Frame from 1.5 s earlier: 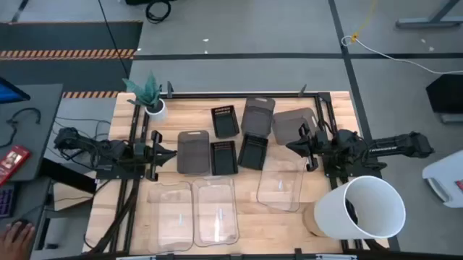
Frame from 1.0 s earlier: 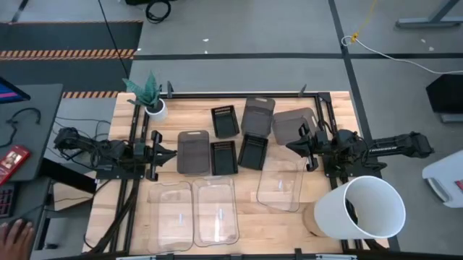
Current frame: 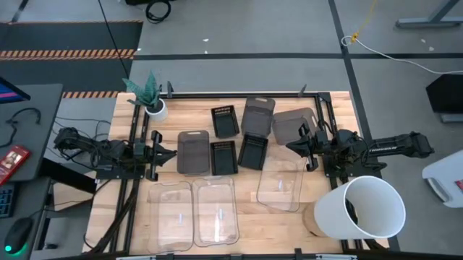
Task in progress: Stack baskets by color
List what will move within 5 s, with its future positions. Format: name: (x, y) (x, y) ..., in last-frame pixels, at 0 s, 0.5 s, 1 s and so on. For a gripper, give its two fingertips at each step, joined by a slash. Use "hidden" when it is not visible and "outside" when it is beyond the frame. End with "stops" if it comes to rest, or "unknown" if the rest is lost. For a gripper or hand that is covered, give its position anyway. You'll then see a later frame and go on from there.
clear plastic basket: (171, 217) (171, 217) (171, 217) (171, 217) (171, 217) (171, 217) (171, 217) (171, 217) (171, 217) (168, 216) (161, 210)
robot's left gripper: (177, 153)/(176, 154) (176, 152)/(175, 153) (182, 162)/(182, 163) (186, 178)/(184, 184) (183, 200)/(183, 205) (174, 246)/(174, 252) (172, 255)/outside (172, 249)/(173, 256) (175, 250)/(176, 257) (174, 252)/(174, 253) (165, 249)/(165, 249)

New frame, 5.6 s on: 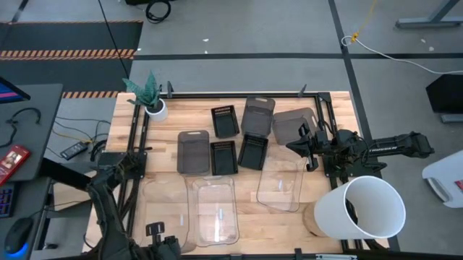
clear plastic basket: (165, 212) (177, 213) (193, 209) (202, 204) (208, 201) (208, 202) (211, 199) stops
clear plastic basket: (215, 211) (215, 211) (215, 210) (214, 208) (212, 206) (209, 204) stops
robot's left gripper: (171, 255)/(171, 255) (182, 250)/(182, 251) (204, 251)/(204, 251) (215, 240)/(215, 241) (209, 239)/(209, 239) (211, 232)/(211, 241) (234, 216)/(234, 225) (266, 203)/(266, 212) (280, 197)/(280, 205) (280, 204)/(279, 212) (278, 203)/(276, 213)

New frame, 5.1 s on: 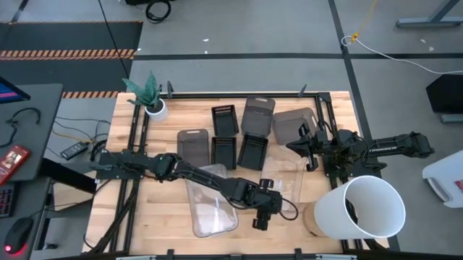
clear plastic basket: (281, 178) (281, 179) (277, 181) (274, 185) (270, 186) (258, 181) (233, 186) (212, 196) (204, 190) (207, 193) (208, 195)
robot's left gripper: (275, 203)/(274, 213) (270, 205)/(269, 211) (268, 211)/(268, 211) (265, 218)/(265, 218) (265, 222)/(264, 223) (259, 220)/(259, 220) (238, 228)/(238, 229) (214, 239)/(214, 240) (211, 229)/(211, 229) stops

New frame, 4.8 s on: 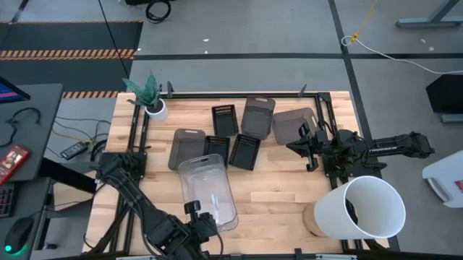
robot's left gripper: (213, 229)/(213, 229) (214, 230)/(215, 233) (210, 227)/(212, 239) (203, 210)/(205, 216) (204, 187)/(205, 189) (209, 164)/(209, 165) (230, 138)/(230, 139) (248, 117)/(249, 123) (258, 120)/(261, 128) (262, 123)/(264, 129) (261, 127)/(262, 134)

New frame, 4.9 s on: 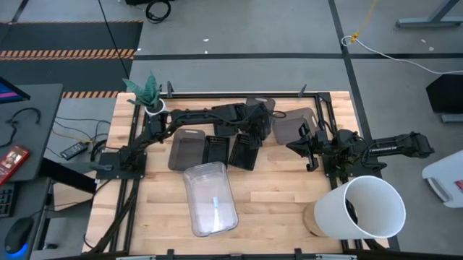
gray plastic basket: (258, 117) (258, 117) (253, 116) (246, 114) (240, 112) (218, 119) (201, 124) (186, 130) (180, 139) (184, 145) (186, 152)
robot's left gripper: (262, 127)/(263, 134) (260, 130)/(261, 136) (257, 133)/(257, 134) (257, 132)/(257, 133) (252, 130)/(252, 130) (215, 142)/(215, 142) (209, 154)/(209, 154) (190, 153)/(190, 153) (185, 164)/(185, 164) (187, 171)/(187, 171) (188, 177)/(188, 177)

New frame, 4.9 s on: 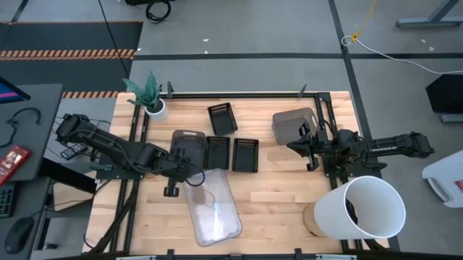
robot's left gripper: (188, 177)/(188, 177) (187, 173)/(187, 176) (179, 164)/(181, 173) (181, 151)/(183, 158) (188, 152)/(189, 158) (184, 154)/(184, 160) (175, 155)/(174, 161) (176, 155)/(175, 161) stops
robot's right gripper: (288, 145)/(288, 145) (288, 145)/(288, 145) (288, 145)/(288, 145) (288, 145)/(288, 145) (288, 145)/(288, 145) (295, 139)/(295, 139) (283, 114)/(283, 113) (255, 125)/(255, 125) (267, 130)/(270, 127) (270, 131)/(278, 126) (272, 134)/(276, 130)

